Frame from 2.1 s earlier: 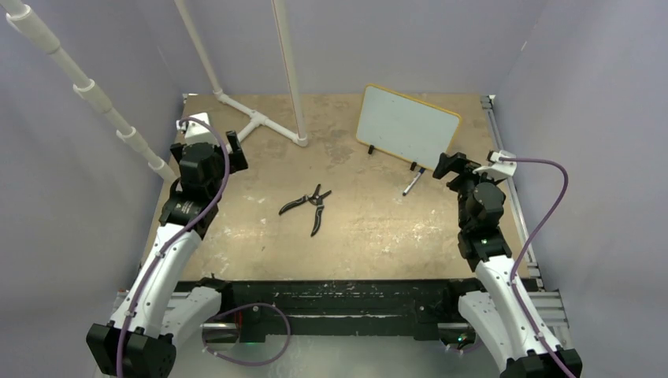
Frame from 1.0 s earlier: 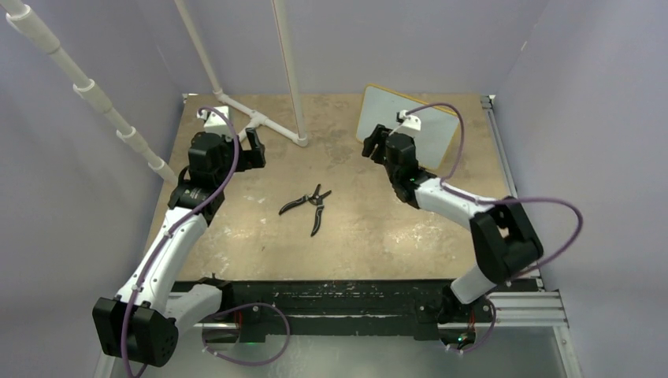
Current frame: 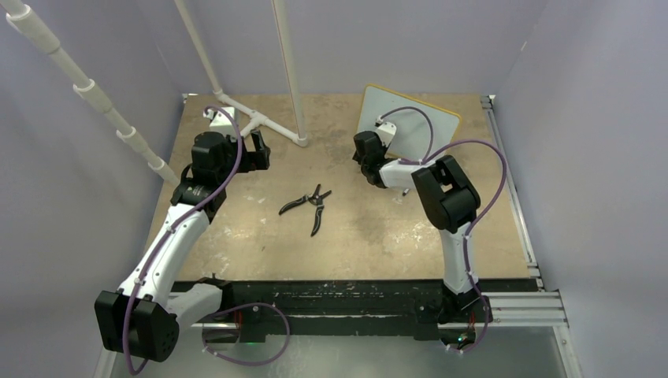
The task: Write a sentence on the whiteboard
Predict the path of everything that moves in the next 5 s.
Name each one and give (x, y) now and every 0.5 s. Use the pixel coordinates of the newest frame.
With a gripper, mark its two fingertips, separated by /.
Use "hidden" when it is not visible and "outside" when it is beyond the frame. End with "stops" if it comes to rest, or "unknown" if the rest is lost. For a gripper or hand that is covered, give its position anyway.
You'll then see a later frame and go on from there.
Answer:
yellow-framed whiteboard: (407, 127) (407, 127) (407, 127) (403, 138) (386, 155) (358, 179) (348, 194) stops
robot's right gripper: (361, 150)/(371, 154) (364, 148)/(373, 152) (370, 149)/(373, 150) (371, 160)/(375, 161) (356, 188)/(359, 188) (332, 220)/(336, 219) (322, 237)/(338, 230) (341, 230)/(362, 224) (393, 184)/(411, 190) (414, 165)/(428, 174) (418, 176)/(431, 184)

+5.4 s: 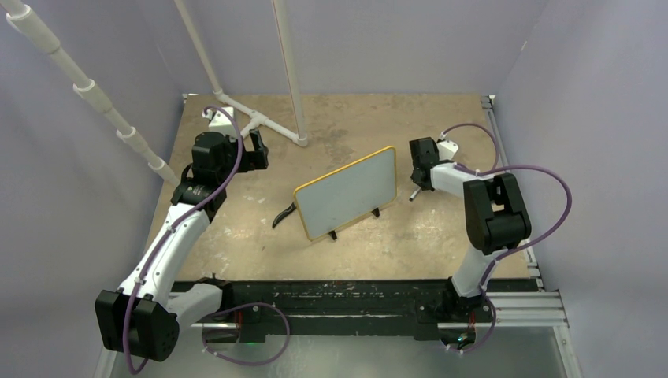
white marker: (421, 188) (416, 172) (411, 154) (382, 161) (356, 174) (345, 179) (342, 173) (335, 158) (332, 155) stops
blue marker cap: hidden hidden (409, 124) (376, 137) (345, 151) (333, 157) (328, 154) (314, 145) (308, 142) stops
robot's left gripper: (233, 150)/(266, 149) (234, 150)/(266, 149) (256, 122)/(287, 127) (320, 134)/(340, 144) (331, 141)/(347, 149) (336, 148)/(343, 150) (332, 147)/(334, 146) (316, 133)/(317, 133) (308, 131)/(308, 130) stops
robot's right gripper: (423, 180)/(425, 181) (424, 183)/(425, 184) (421, 140)/(422, 140) (366, 154)/(367, 153) (347, 163)/(348, 162) (338, 168)/(338, 167) (333, 168)/(349, 154) (334, 168)/(343, 154) (333, 166)/(336, 156) (332, 162)/(333, 156) (329, 155)/(331, 151)

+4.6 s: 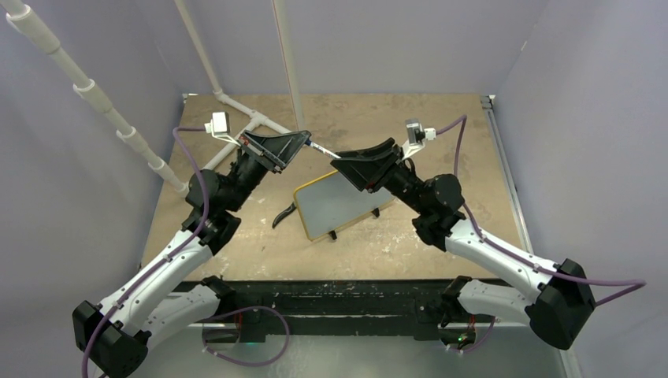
white marker: (331, 155) (331, 155) (330, 157) (331, 158) (340, 149) (362, 151) (368, 153) (370, 157) (371, 167) (370, 179) (357, 195)
blue marker cap: (306, 142) (306, 142) (306, 145) (300, 145) (273, 131) hidden (260, 229) stops
robot's left gripper: (307, 131)/(307, 130) (307, 131)/(307, 131) (306, 131)/(306, 130) (303, 136)/(303, 136) (277, 119)/(278, 118) (255, 176)/(258, 175) (257, 222)/(260, 221) (255, 227)/(264, 225) (243, 200)/(266, 196) (259, 164)/(281, 173) (291, 176)/(305, 189)
robot's right gripper: (332, 159)/(334, 154) (329, 155)/(330, 152) (330, 153)/(330, 152) (333, 159)/(333, 159) (349, 154)/(350, 153) (374, 156)/(375, 155) (377, 158)/(379, 157) (379, 163)/(380, 161) (380, 172)/(381, 171) (381, 184)/(382, 183) (367, 199)/(368, 198)

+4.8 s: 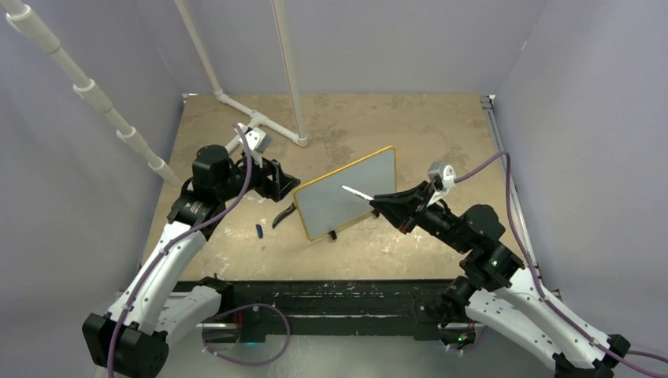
white marker: (360, 195) (352, 195) (336, 199) (328, 205) (324, 200) (324, 199) (324, 200) (326, 206) (327, 205) (329, 202) (330, 201)
robot's left gripper: (282, 167)/(299, 180) (298, 184)/(306, 193) (299, 187)/(304, 192) stops
robot's right gripper: (371, 198)/(372, 197) (361, 198)/(362, 197) (344, 202)/(345, 200) (334, 206)/(335, 205) (330, 201)/(331, 200) (329, 200)/(331, 199) (329, 201)/(330, 200) (330, 208)/(331, 207) (331, 209)/(332, 208) (334, 204)/(336, 203) (335, 203)/(337, 202)

